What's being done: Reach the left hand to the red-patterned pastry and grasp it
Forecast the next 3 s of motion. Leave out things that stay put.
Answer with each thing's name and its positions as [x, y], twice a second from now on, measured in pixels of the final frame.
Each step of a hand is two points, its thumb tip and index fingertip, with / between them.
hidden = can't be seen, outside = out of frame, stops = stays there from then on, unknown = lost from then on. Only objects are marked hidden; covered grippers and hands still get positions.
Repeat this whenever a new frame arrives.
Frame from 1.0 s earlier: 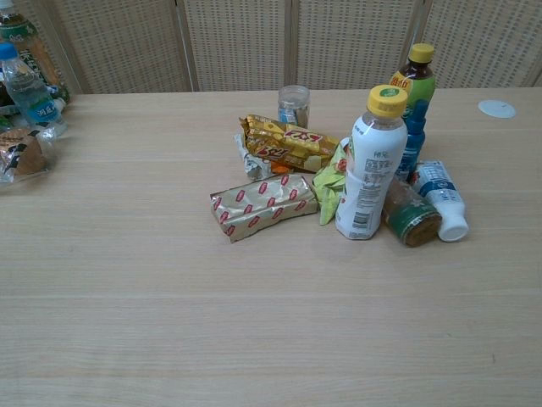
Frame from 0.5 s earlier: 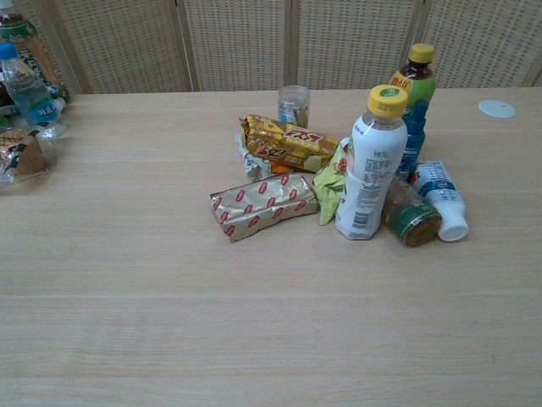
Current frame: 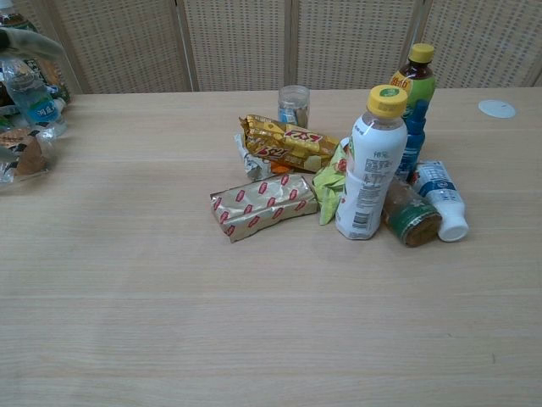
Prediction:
red-patterned pastry packet: [263, 206] [263, 206] [263, 206] [263, 206] [263, 207] [261, 203] [263, 181]
left robot hand: [16, 159]/[63, 53] [152, 195]/[193, 110] [235, 234]/[262, 157] [248, 235]/[264, 162] [247, 234]/[256, 167] [246, 229]/[249, 183] [249, 206]/[251, 161]

